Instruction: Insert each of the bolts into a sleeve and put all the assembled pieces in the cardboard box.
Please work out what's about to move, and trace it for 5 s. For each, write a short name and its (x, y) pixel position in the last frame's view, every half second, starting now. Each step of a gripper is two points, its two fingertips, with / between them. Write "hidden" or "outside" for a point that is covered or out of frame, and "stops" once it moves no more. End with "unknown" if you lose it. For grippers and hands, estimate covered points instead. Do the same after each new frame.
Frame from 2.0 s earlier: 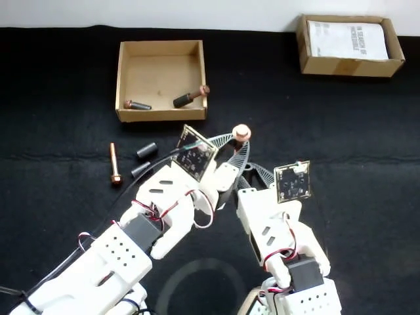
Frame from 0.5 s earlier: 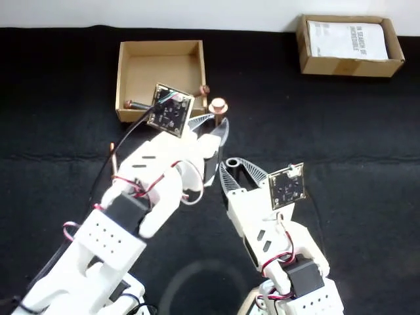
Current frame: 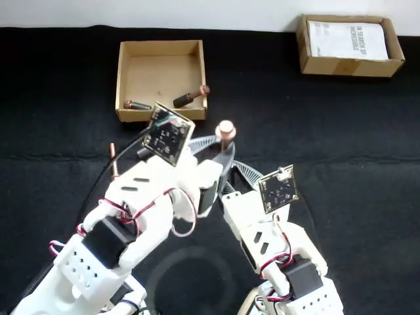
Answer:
copper bolt: (224, 144) (198, 150) (213, 144) (223, 139) (223, 142) (222, 149) (225, 166) (238, 171) (247, 163) (251, 154) (239, 133)
black sleeve: (228, 172) (228, 173) (223, 175) (224, 176) (224, 176) (224, 176) (227, 176) (238, 171) (247, 163) (251, 153) hidden
left gripper: (219, 138)/(233, 142) (193, 140)/(207, 146) (208, 135)/(220, 139) (219, 131)/(231, 136) (219, 135)/(232, 139) (217, 143)/(230, 146) (212, 158)/(230, 164) (187, 172)/(200, 179) (139, 186)/(148, 189) (110, 190)/(118, 194) (114, 203)/(125, 205)
right gripper: (217, 165)/(234, 161) (216, 165)/(232, 161) (211, 169)/(226, 163) (212, 169)/(228, 163) (213, 169)/(228, 163) (213, 170)/(228, 164) (215, 169)/(232, 163) (225, 163)/(243, 157) (234, 156)/(252, 150) (237, 151)/(257, 144) (232, 135)/(247, 129)

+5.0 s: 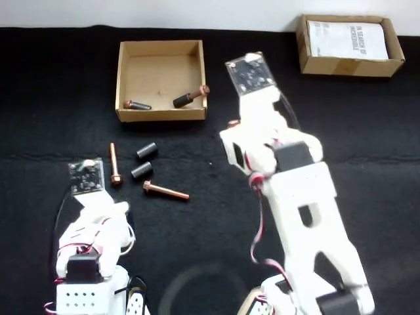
copper bolt: (239, 133) hidden hidden hidden hidden (163, 60) (162, 63) (164, 70) (172, 85) (180, 94) (180, 94)
black sleeve: hidden hidden hidden hidden hidden (161, 60) hidden (161, 70) (170, 85) (178, 94) (178, 94)
black sleeve: (142, 170) (142, 170) (142, 170) (142, 170) (142, 170) (142, 170) (142, 170) (142, 170) (144, 182) stops
left gripper: (114, 203)/(125, 205) (110, 195)/(119, 197) (106, 191)/(115, 194) (105, 192)/(114, 195) (105, 192)/(114, 195) (93, 196)/(103, 199) (63, 209)/(73, 209) (41, 219)/(51, 216) stops
right gripper: (232, 135)/(247, 129) (198, 107)/(212, 99) (174, 90)/(182, 80) (166, 94)/(167, 79) (164, 96)/(169, 79) (168, 92)/(183, 78) (159, 114)/(176, 102) (138, 153)/(152, 138) (140, 177)/(154, 151) (139, 175)/(150, 149) (138, 169)/(144, 143)

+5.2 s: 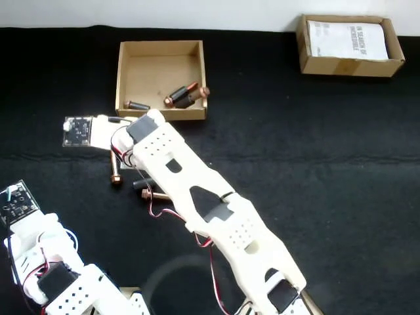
left gripper: (41, 218)/(51, 215) (42, 218)/(52, 215) (43, 218)/(53, 215) (43, 218)/(53, 215) (54, 219)/(64, 217) (91, 212)/(101, 211) (117, 198)/(129, 198) (124, 173)/(140, 175) (133, 164)/(150, 176) (145, 171)/(160, 191) (155, 179)/(169, 200)
right gripper: (138, 167)/(143, 142) (139, 165)/(143, 144) (141, 163)/(143, 146) (142, 156)/(144, 143) (147, 118)/(156, 104) (180, 123)/(192, 112) (206, 139)/(220, 130) (223, 160)/(238, 152) (232, 165)/(247, 158) stops

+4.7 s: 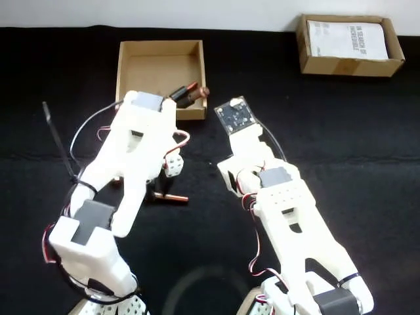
copper bolt: (164, 196) (164, 196) (164, 196) (164, 195) (165, 190) (167, 179) (167, 180) (166, 179) (166, 168) (165, 151) (162, 144)
black sleeve: (144, 183) (144, 183) (144, 183) (143, 182) (142, 180) (142, 174) (142, 174) hidden hidden hidden hidden
left gripper: (151, 175)/(164, 197) (158, 182)/(172, 202) (163, 176)/(178, 195) (166, 172)/(178, 189) (168, 186)/(173, 199) (170, 173)/(178, 184) (165, 174)/(175, 185) (159, 176)/(166, 188) (155, 166)/(162, 173) (153, 147)/(161, 144) (155, 142)/(169, 136)
right gripper: (232, 163)/(247, 156) (231, 162)/(246, 156) (230, 165)/(245, 158) (230, 169)/(245, 162) (229, 171)/(244, 163) (230, 177)/(245, 169) (228, 180)/(242, 171) stops

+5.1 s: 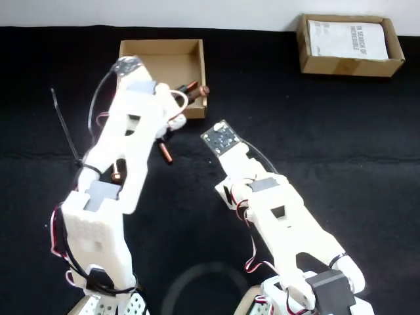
copper bolt: (161, 144) (161, 144) (160, 143) (160, 142) (159, 141) (155, 141) (148, 141) (141, 141) (135, 131) (136, 126) (123, 162)
black sleeve: hidden hidden hidden hidden hidden hidden hidden hidden (252, 136) (263, 132) (257, 139)
left gripper: (156, 141)/(171, 136) (161, 144)/(185, 133) (150, 146)/(169, 136) (150, 142)/(163, 135) (150, 138)/(160, 134) (148, 137)/(157, 133) (141, 135)/(150, 131) (134, 132)/(144, 129) (126, 114)/(139, 112) (125, 105)/(140, 102) (112, 139)/(129, 141)
right gripper: (227, 182)/(241, 173) (227, 182)/(241, 173) (227, 182)/(241, 173) (230, 181)/(244, 172) (230, 180)/(244, 171) (232, 177)/(246, 168) (236, 167)/(251, 160) (241, 158)/(257, 152) (240, 134)/(258, 127) (249, 129)/(269, 120) (242, 134)/(264, 131)

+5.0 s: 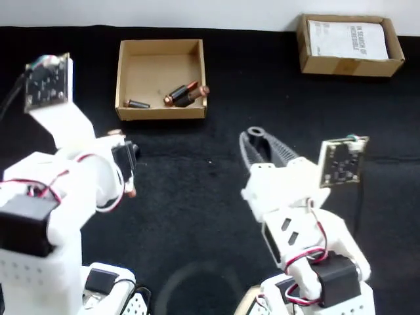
copper bolt: (123, 162) (131, 152) (118, 133) (158, 145) (182, 143) (195, 133) (196, 138) (198, 140) (201, 154) (204, 167) (214, 157)
black sleeve: (257, 139) (237, 156) (226, 158) (212, 167) (206, 169) (206, 168) (206, 168) (206, 169) (206, 169) (205, 169) (214, 157)
left gripper: (112, 139)/(129, 141) (114, 137)/(131, 134) (98, 121)/(118, 118) (141, 133)/(159, 131) (167, 130)/(184, 129) (181, 117)/(198, 116) (183, 122)/(200, 121) (185, 122)/(202, 123) (187, 138)/(204, 140) (190, 154)/(206, 157) (161, 166)/(181, 169)
right gripper: (242, 134)/(264, 131) (224, 151)/(243, 148) (213, 155)/(232, 150) (200, 164)/(218, 157) (195, 167)/(212, 159) (195, 166)/(210, 157) (195, 166)/(210, 157) (195, 167)/(210, 158) (195, 167)/(210, 158) (194, 167)/(210, 158) (201, 151)/(219, 144)

